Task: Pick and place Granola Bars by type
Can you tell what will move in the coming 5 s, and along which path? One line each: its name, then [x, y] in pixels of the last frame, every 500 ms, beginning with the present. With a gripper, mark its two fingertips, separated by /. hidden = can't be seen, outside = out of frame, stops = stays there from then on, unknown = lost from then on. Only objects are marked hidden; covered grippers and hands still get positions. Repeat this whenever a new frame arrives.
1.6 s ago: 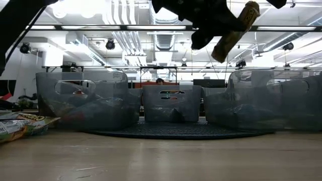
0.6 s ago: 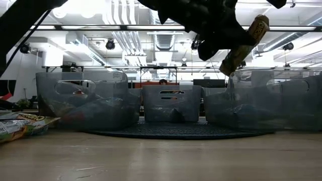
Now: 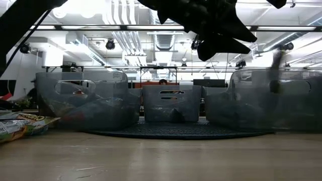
gold-wrapped granola bar: [276, 70] [284, 80] [292, 89] [294, 92] stops
robot's left gripper: [247, 49]/[252, 40] [242, 54]/[247, 45] [241, 42]/[243, 36] outside outside outside [105, 4]/[105, 4] outside [77, 6]/[77, 6] [82, 10]/[82, 10] [83, 11]/[83, 11]
robot's right gripper: outside outside outside outside outside outside outside outside [271, 21]/[271, 21] [293, 34]/[293, 34] [305, 65]/[305, 66]

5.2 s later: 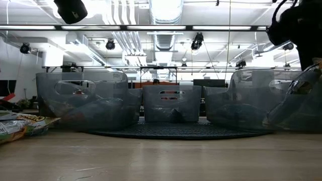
gold-wrapped granola bar: [294, 92] [294, 92] [294, 92] [294, 92] [286, 93] [276, 94] [273, 95] stops
green and orange granola bar: hidden hidden hidden hidden [316, 121] [316, 120] [316, 114] [316, 107] [317, 117] stops
translucent plastic bin: [282, 101] [282, 101] [282, 101] [282, 101] [269, 101] [258, 101] stops
robot's right gripper: [307, 71]/[309, 74] [300, 89]/[308, 94] [292, 100]/[303, 105] [292, 105]/[304, 111] [287, 120]/[299, 124] [288, 121]/[296, 124] [297, 117]/[297, 117] [276, 74]/[276, 74] [260, 48]/[260, 48] [274, 63]/[274, 63] [319, 61]/[318, 66]

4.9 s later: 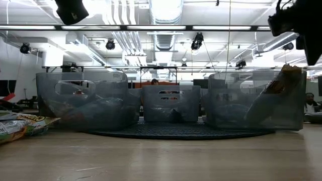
robot's left gripper: [86, 14]/[86, 14] [87, 14]/[87, 14] [87, 15]/[87, 15] [87, 16]/[87, 16] [87, 18]/[87, 18] [89, 19]/[89, 19] [88, 16]/[88, 16] [90, 12]/[90, 12] [87, 7]/[87, 7] [91, 0]/[91, 0] outside
robot's right gripper: [313, 62]/[313, 65] outside/[321, 78] [317, 76]/[311, 82] [299, 88]/[311, 91] [285, 89]/[311, 92] [280, 96]/[304, 97] [275, 96]/[298, 98] [273, 112]/[297, 113] [247, 91]/[266, 95] [264, 74]/[283, 74] [295, 77]/outside

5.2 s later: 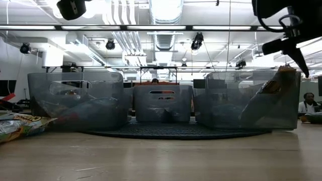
robot's left gripper: outside outside outside outside [92, 0]/[92, 0] [94, 6]/[94, 6] stops
robot's right gripper: [311, 77]/outside [315, 72]/outside outside [313, 76]/[306, 80] [305, 90]/[304, 92] [296, 99]/[298, 100] [296, 105]/[300, 105] [315, 108]/[319, 107] [320, 114]/outside [316, 118]/[320, 116] outside

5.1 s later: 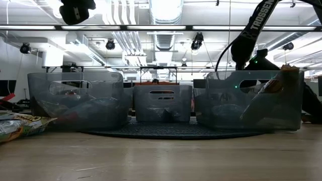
green and orange granola bar: [317, 118] [318, 118] [312, 111] [281, 89] [237, 60] [215, 36] [234, 40] [236, 66] [236, 93] [235, 109] [235, 109]
robot's left gripper: [94, 7]/[94, 7] [95, 7]/[95, 7] [94, 7]/[94, 7] [94, 7]/[94, 7] [94, 7]/[94, 7] [95, 7]/[95, 7] [94, 7]/[94, 7] [94, 7]/[94, 7] [94, 7]/[94, 7] outside outside
robot's right gripper: outside outside outside [277, 102]/[278, 103] [231, 62]/[232, 63] [202, 29]/[202, 31] [222, 37]/[222, 39] [225, 52]/[226, 56] [217, 50]/[222, 63] [195, 3]/[197, 21] outside

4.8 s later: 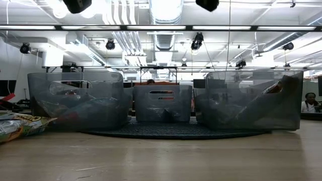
robot's left gripper: outside outside [42, 7]/outside outside [8, 18]/outside outside [13, 74]/outside [6, 90]/outside [1, 98]/outside [10, 114]/outside [5, 128]/outside

